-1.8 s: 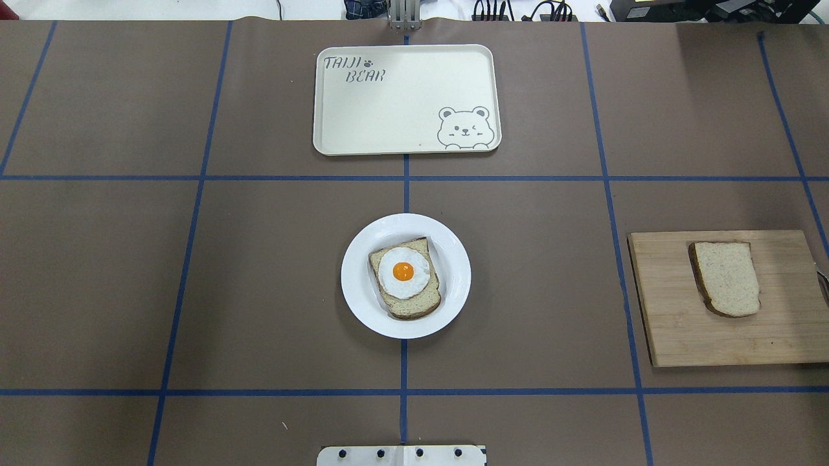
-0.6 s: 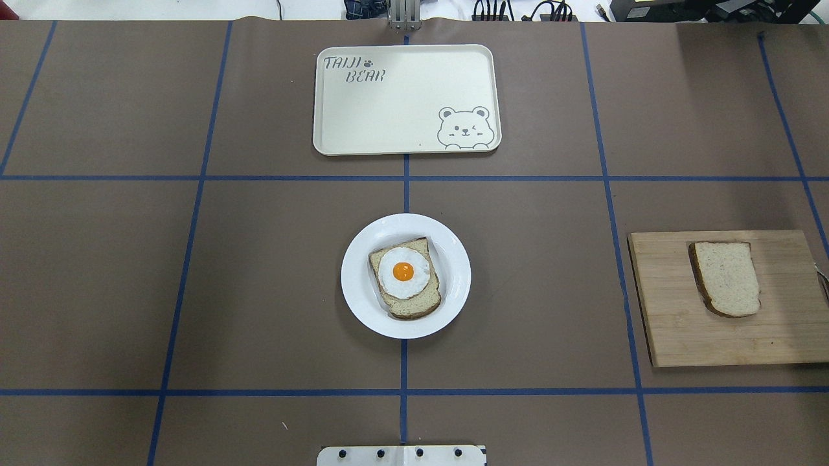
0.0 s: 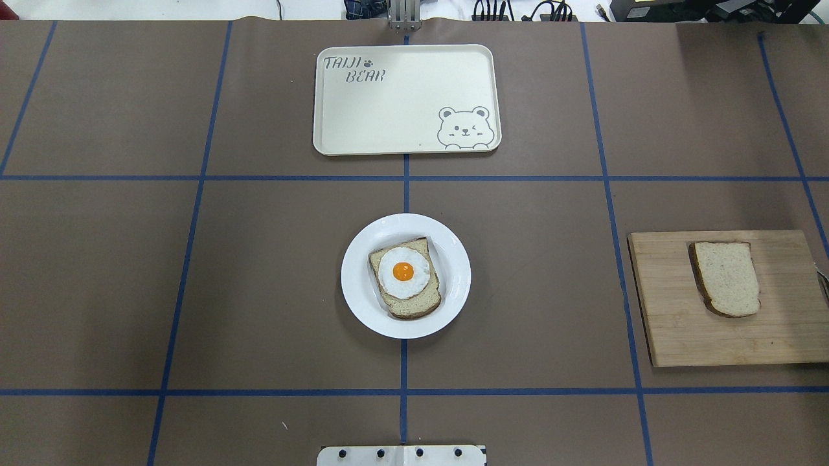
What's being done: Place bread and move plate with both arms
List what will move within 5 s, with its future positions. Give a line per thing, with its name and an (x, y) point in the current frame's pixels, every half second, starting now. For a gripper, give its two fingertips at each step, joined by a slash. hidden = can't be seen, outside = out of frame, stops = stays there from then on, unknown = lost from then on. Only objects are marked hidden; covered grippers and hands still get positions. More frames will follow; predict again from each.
plain bread slice: (725, 278) (725, 278) (725, 278) (725, 278) (725, 278) (725, 278) (725, 278) (724, 277) (721, 269) (713, 252) (700, 237)
robot's right gripper: outside outside outside (756, 226)/(794, 233) (729, 248)/(760, 253) (725, 261)/(751, 263) (728, 264)/(750, 265) (736, 263)/(740, 263) (744, 250)/(748, 251) (743, 229)/(743, 229) (727, 217)/(727, 217)

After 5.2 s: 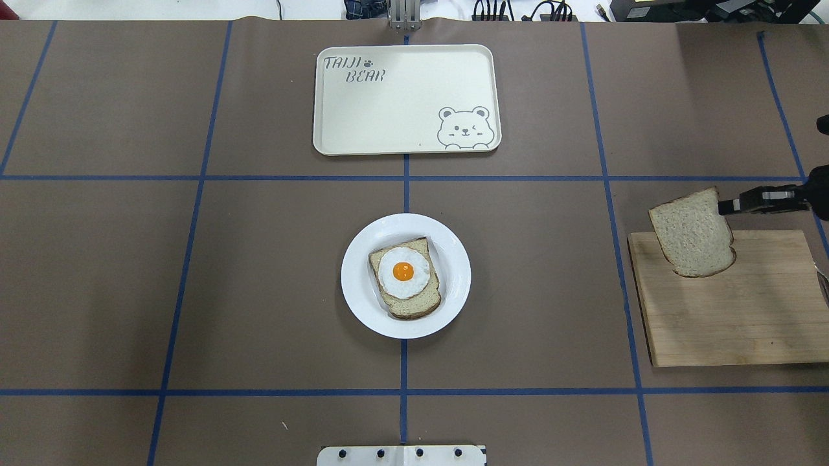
plain bread slice: (693, 233) (625, 179) (505, 186) (401, 258) (395, 295) (408, 278) stops
robot's left gripper: outside outside outside outside outside outside outside outside outside outside/(26, 102) (147, 144)/(186, 140)
robot's right gripper: (717, 208)/(718, 209) (654, 151)/(655, 151) (526, 153)/(527, 153) (417, 236)/(418, 236) (409, 274)/(409, 274) (424, 255)/(425, 255) (427, 252)/(428, 252) (413, 243)/(439, 238) (487, 150)/(529, 150) (618, 87)/(665, 85) (764, 103)/(814, 100)

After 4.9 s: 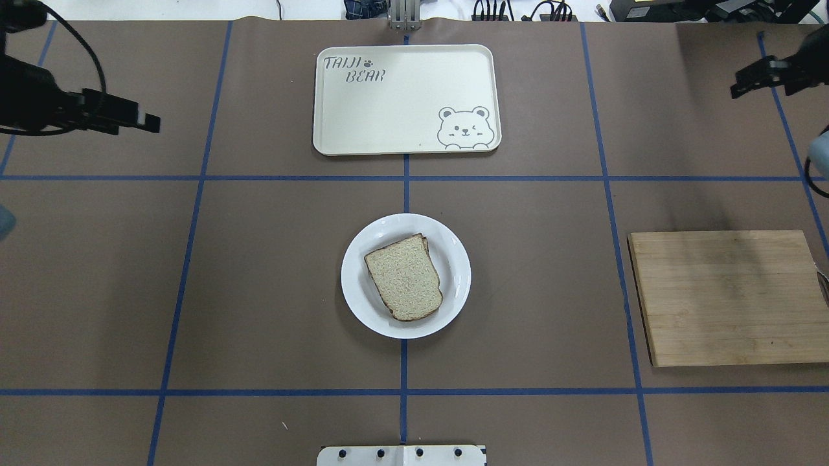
robot's left gripper: (120, 130)/(158, 128) (229, 198)/(267, 191) (295, 270)/(334, 264) (334, 309)/(369, 303) (352, 306)/(380, 300) (353, 302)/(377, 295) (350, 298)/(374, 291) (347, 289)/(371, 282) (350, 291)/(371, 285) (360, 290)/(373, 287) (363, 290)/(372, 288)
robot's right gripper: (735, 95)/(785, 91) outside outside outside stops

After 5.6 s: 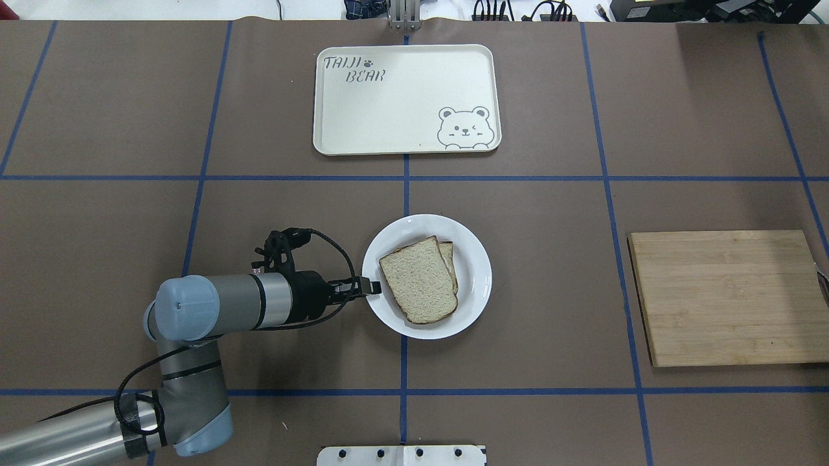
plain bread slice: (420, 280) (421, 263) (422, 246) (417, 204) (407, 133) (406, 93) stops
round white plate: (427, 277) (426, 259) (425, 241) (420, 201) (408, 134) (403, 93) stops
bread slice with fried egg: (425, 278) (424, 262) (424, 246) (419, 207) (408, 138) (406, 98) stops
robot's left gripper: (371, 289)/(380, 286) (380, 288)/(382, 287) (381, 272)/(383, 271) (369, 219)/(370, 218) (368, 161)/(369, 159) (373, 125)/(374, 123) (381, 117)/(382, 113) (366, 149)/(384, 115) (351, 190)/(381, 161) (321, 194)/(369, 193) (254, 170)/(304, 193)

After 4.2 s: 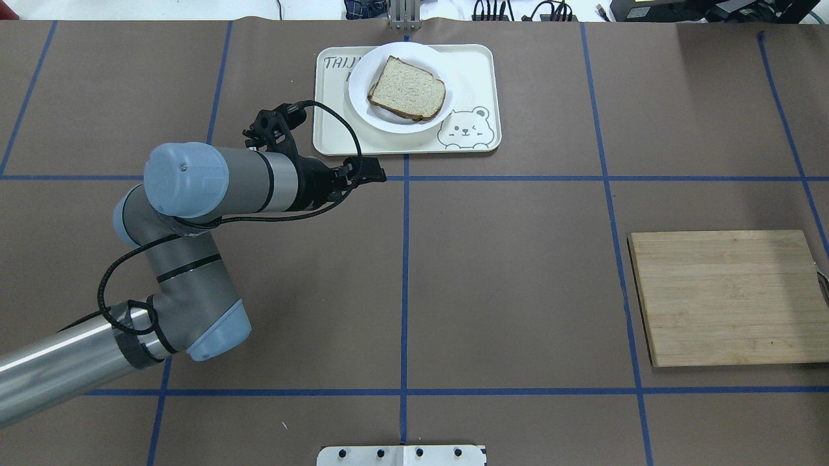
robot's left gripper: (343, 194)/(381, 175) (297, 186)/(347, 196) (208, 151)/(258, 182) (46, 101)/(107, 136) outside outside outside outside stops

